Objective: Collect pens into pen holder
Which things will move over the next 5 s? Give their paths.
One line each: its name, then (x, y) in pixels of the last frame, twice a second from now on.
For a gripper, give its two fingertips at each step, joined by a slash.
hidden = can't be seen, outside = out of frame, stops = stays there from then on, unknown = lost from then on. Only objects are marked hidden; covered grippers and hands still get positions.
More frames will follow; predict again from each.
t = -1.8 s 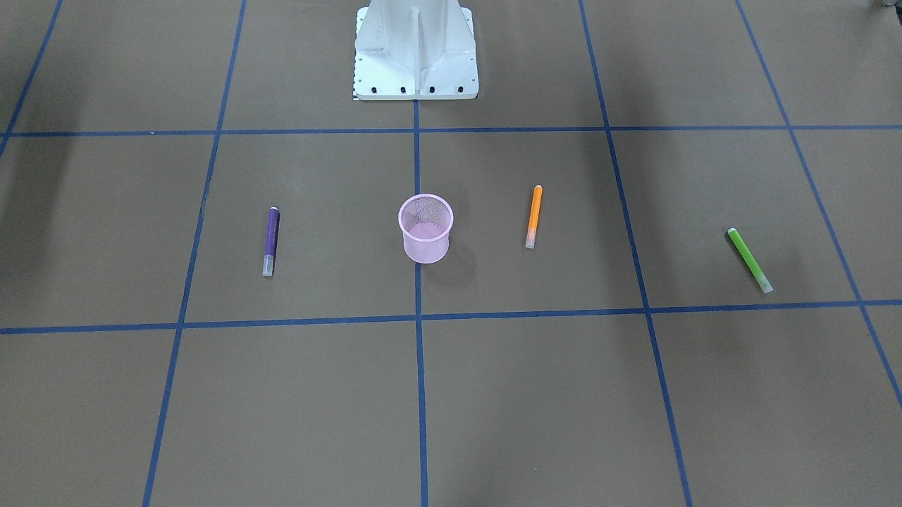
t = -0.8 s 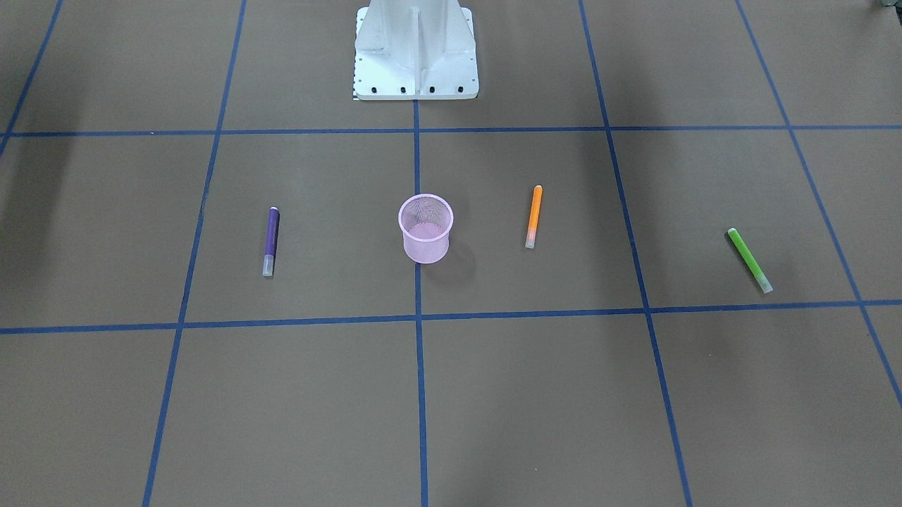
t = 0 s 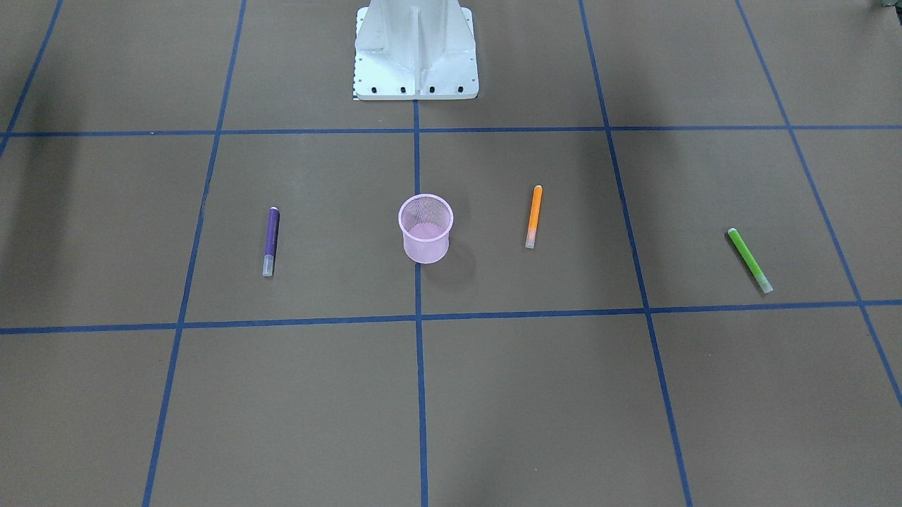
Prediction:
yellow pen: hidden hidden hidden hidden hidden hidden hidden hidden hidden (51, 249) (166, 237)
robot's left gripper: outside outside outside outside outside outside outside outside outside outside outside/(887, 175)
robot's right gripper: outside outside outside outside outside outside outside outside outside (26, 267)/(16, 271) (196, 264)/(186, 271)

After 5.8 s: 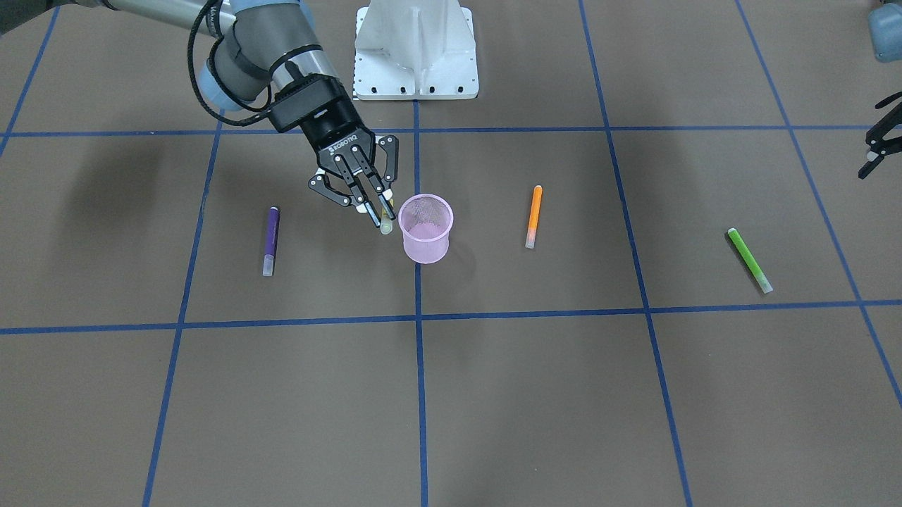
yellow pen: (382, 214) (404, 209) (415, 211) (420, 217) (421, 226) stops
robot's right gripper: (393, 223)/(383, 229) (409, 217)/(399, 221) (439, 218)/(428, 222) (456, 208)/(407, 226) (417, 261)/(358, 278) (345, 292)/(285, 299) (302, 264)/(245, 266) (294, 246)/(241, 250) (291, 251)/(244, 255) (285, 255)/(251, 256) (282, 255)/(256, 255)

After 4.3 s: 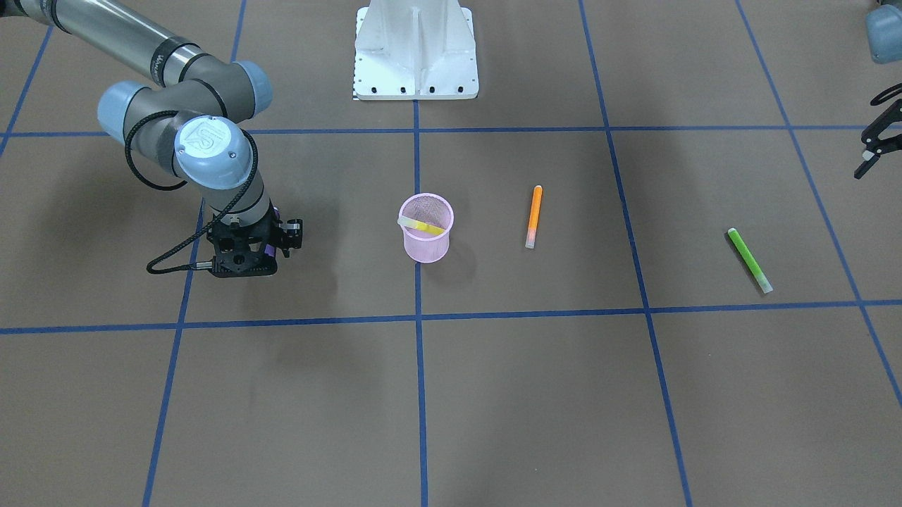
purple pen: (271, 241) (271, 241) (271, 241) (271, 241) (284, 245) (306, 248) (354, 238) (403, 228) (423, 225) stops
robot's left gripper: outside/(861, 179) outside/(861, 179) outside/(861, 179) outside/(861, 179) outside/(860, 179) outside/(859, 180) outside/(857, 184) outside/(856, 188) outside/(856, 188) (887, 223)/(827, 196) (788, 239)/(736, 217)
robot's right gripper: (286, 255)/(250, 256) (283, 255)/(254, 255) (280, 255)/(258, 255) (276, 255)/(267, 255) (287, 256)/(277, 256) (331, 263)/(321, 261) (395, 242)/(385, 241) (415, 229)/(405, 227) (433, 225)/(392, 221) (400, 250)/(343, 241) (263, 282)/(197, 279)

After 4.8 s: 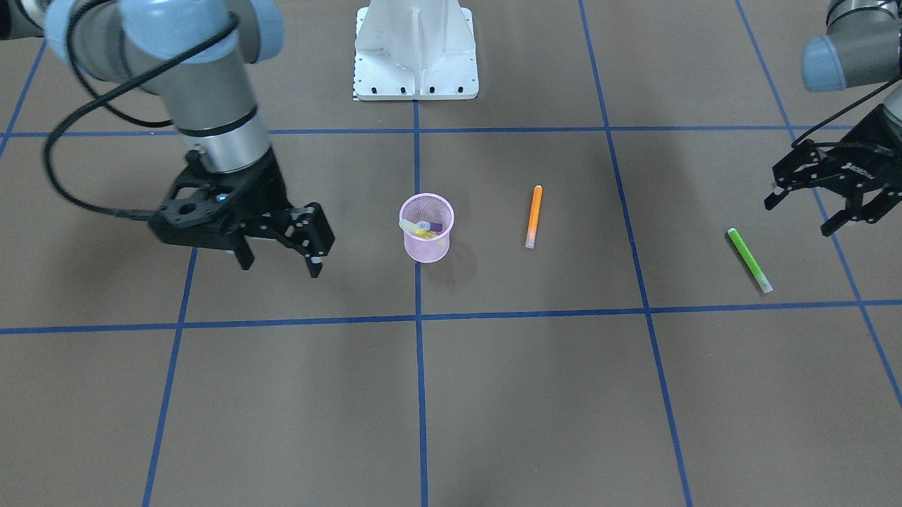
orange pen: (534, 217) (534, 217) (534, 217) (534, 217) (533, 215) (525, 206) (515, 198) (472, 186) (428, 174) (422, 186) (423, 201)
robot's left gripper: (822, 233)/(768, 209) (718, 246)/(665, 228) (613, 232)/(565, 217) (563, 234)/(520, 222) (543, 238)/(526, 233) (538, 236)/(529, 233) (512, 210)/(504, 207) (465, 188)/(456, 182) (422, 181)/(414, 174) (418, 198)/(410, 191) (419, 204)/(409, 196)
robot's right gripper: (315, 273)/(252, 267) (130, 291)/(56, 297) outside outside outside stops

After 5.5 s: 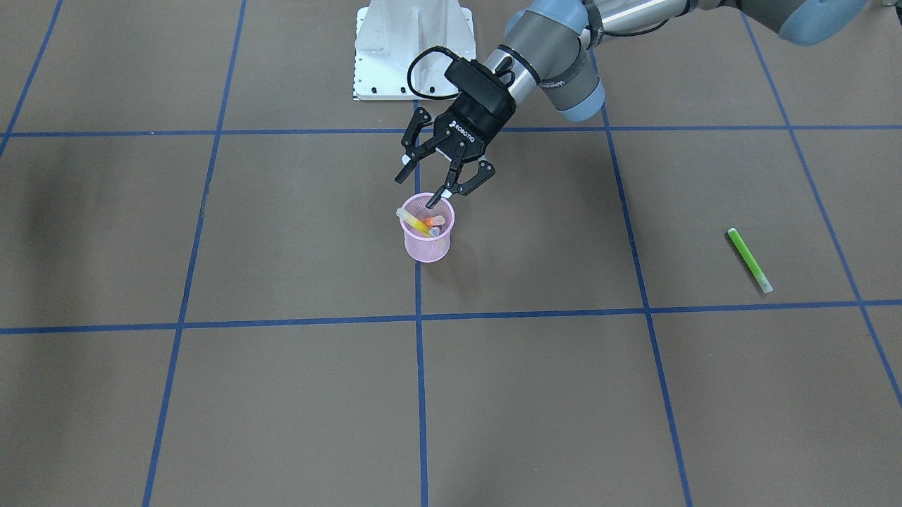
robot's left gripper: (426, 207)/(401, 186) (463, 225)/(418, 194) (547, 239)/(495, 220) (684, 221)/(628, 211) (767, 202)/(712, 206) (782, 219)/(738, 229) (783, 256)/(746, 264) (786, 268)/(752, 271) (780, 274)/(751, 275) (774, 276)/(750, 278) (771, 278)/(753, 279)

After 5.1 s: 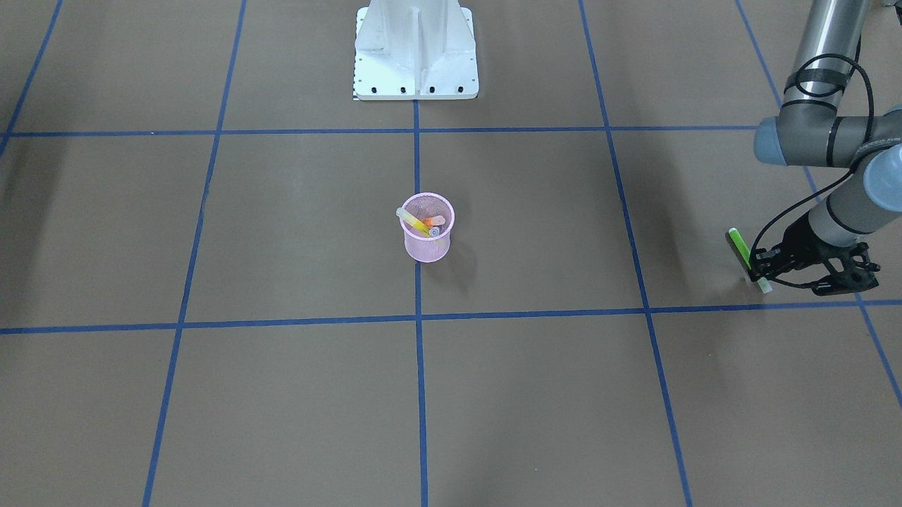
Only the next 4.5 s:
green pen: (750, 261) (750, 261) (750, 261) (750, 261) (749, 261) (737, 263) (660, 266) (584, 263) (512, 241) (440, 219)
robot's left gripper: (770, 278)/(754, 279) (769, 278)/(756, 279) (769, 278)/(756, 279) (768, 280)/(755, 282) (765, 283)/(757, 284) (759, 286)/(750, 286) (695, 300)/(686, 296) (565, 280)/(555, 273) (436, 232)/(428, 224) (408, 215)/(401, 207)

